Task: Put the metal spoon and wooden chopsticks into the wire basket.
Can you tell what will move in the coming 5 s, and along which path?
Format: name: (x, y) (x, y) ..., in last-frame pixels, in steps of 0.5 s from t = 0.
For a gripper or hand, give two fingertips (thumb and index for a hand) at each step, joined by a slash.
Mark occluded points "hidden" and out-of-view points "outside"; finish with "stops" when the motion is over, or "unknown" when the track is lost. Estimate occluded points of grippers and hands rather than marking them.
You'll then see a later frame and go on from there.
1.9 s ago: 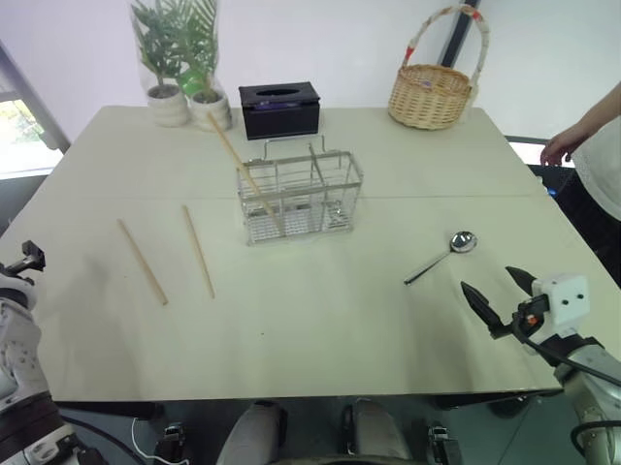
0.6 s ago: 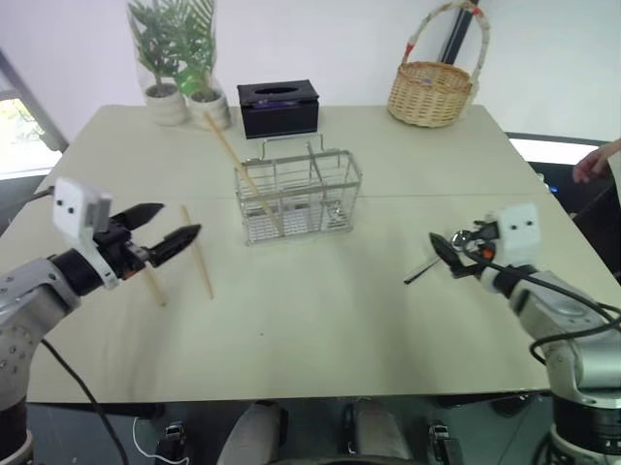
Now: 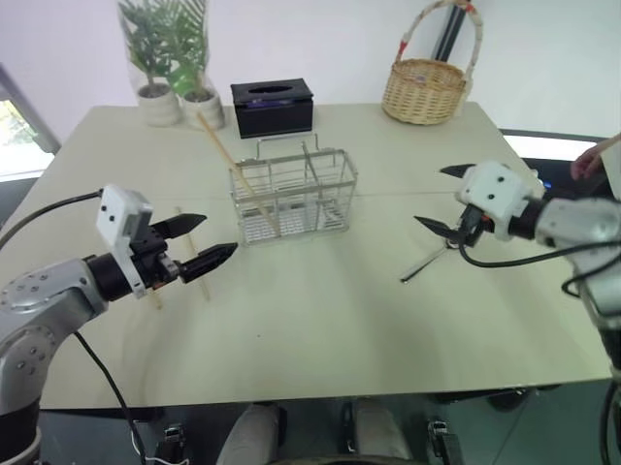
metal spoon: (440, 253) (440, 253) (436, 252) (436, 252) (436, 252) (433, 250) (408, 196) (363, 105) (325, 159) (320, 180) (322, 183)
left gripper: (208, 217)/(239, 244) (214, 215)/(247, 243) (205, 206)/(241, 235) (199, 197)/(238, 226) (192, 187)/(232, 214) (182, 178)/(225, 204) (187, 152)/(229, 178) (188, 136)/(228, 162) (171, 133)/(216, 158) (150, 133)/(197, 155) (110, 177)/(125, 187)
right gripper: (413, 216)/(440, 171) (429, 252)/(414, 215) (444, 258)/(423, 230) (446, 254)/(432, 238) (443, 250)/(437, 242) (442, 247)/(438, 242) (408, 198)/(409, 193) (354, 116)/(359, 111) (317, 146)/(334, 138) (358, 86)/(390, 64) (389, 234)/(405, 191)
human hand: (583, 174)/(573, 178) (580, 170)/(569, 171) (575, 172)/(565, 174) (570, 172)/(560, 175) (567, 172)/(558, 175) (568, 174)/(559, 177) outside (580, 178)/(570, 183) (577, 178)/(566, 182) outside (558, 161)/(547, 164)

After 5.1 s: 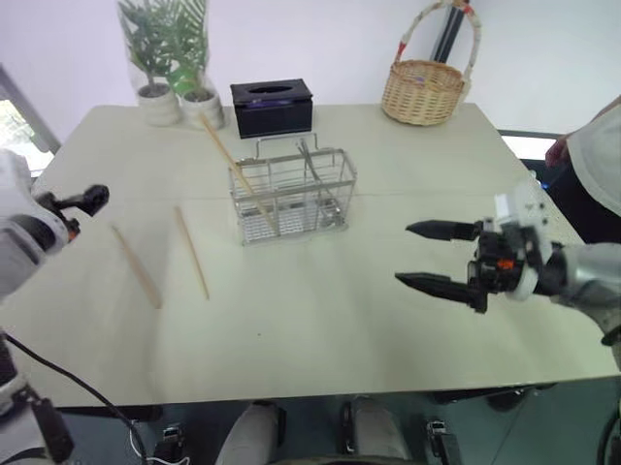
metal spoon: (322, 183) (335, 186) stops
wooden chopstick: (133, 265) (147, 258) (133, 240) (114, 217) (95, 195) (163, 22) (258, 85) (266, 140) (258, 170) stops
wooden chopstick: (190, 254) (204, 248) stops
left gripper: (101, 188)/(108, 196) (122, 244)/(142, 231) (118, 225)/(134, 215) (102, 199)/(111, 195) (85, 173)/(89, 174) (144, 0)/(151, 0) (253, 53)/(261, 53) (252, 84)/(284, 85) (237, 65)/(283, 68) outside (123, 155)/(135, 162)
right gripper: (394, 275)/(406, 228) (382, 310)/(393, 262) (378, 304)/(390, 257) (375, 299)/(388, 252) (373, 294)/(386, 248) (376, 294)/(392, 249) (380, 284)/(405, 243) (389, 274)/(415, 234) (376, 260)/(401, 217) (371, 258)/(390, 212) (367, 255)/(386, 208)
human hand: (558, 161)/(547, 164) (537, 145)/(526, 149) (542, 153)/(530, 154) (559, 166)/(547, 166) (576, 178)/(564, 179) (581, 174)/(569, 175) (576, 171)/(564, 171) (577, 175)/(565, 176) (577, 175)/(565, 177) (573, 173)/(563, 180) outside

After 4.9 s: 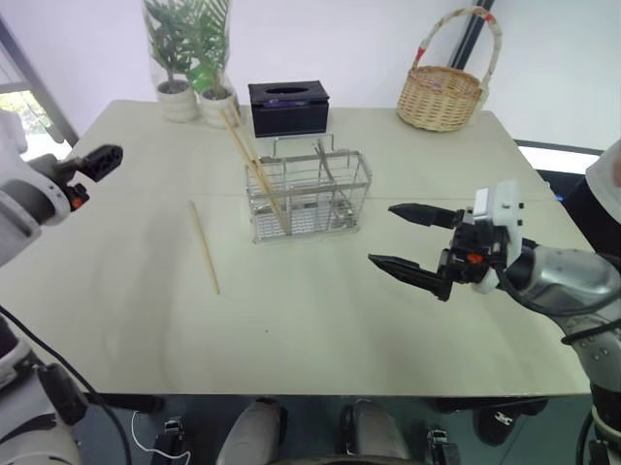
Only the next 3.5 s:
wooden chopstick: (204, 248) (204, 248) (197, 234) (191, 220) (171, 150) (212, 22) (274, 93) (281, 169)
left gripper: (113, 146)/(122, 152) (163, 191)/(184, 201) (169, 192)/(184, 198) (176, 192)/(184, 195) (155, 161)/(160, 161) outside (267, 64)/(282, 65) (260, 89)/(304, 94)
right gripper: (368, 256)/(387, 208) (363, 254)/(382, 207) (364, 253)/(385, 207) (365, 252)/(387, 207) (366, 249)/(389, 205) (370, 244)/(393, 202) (379, 245)/(407, 205) (382, 238)/(411, 200)

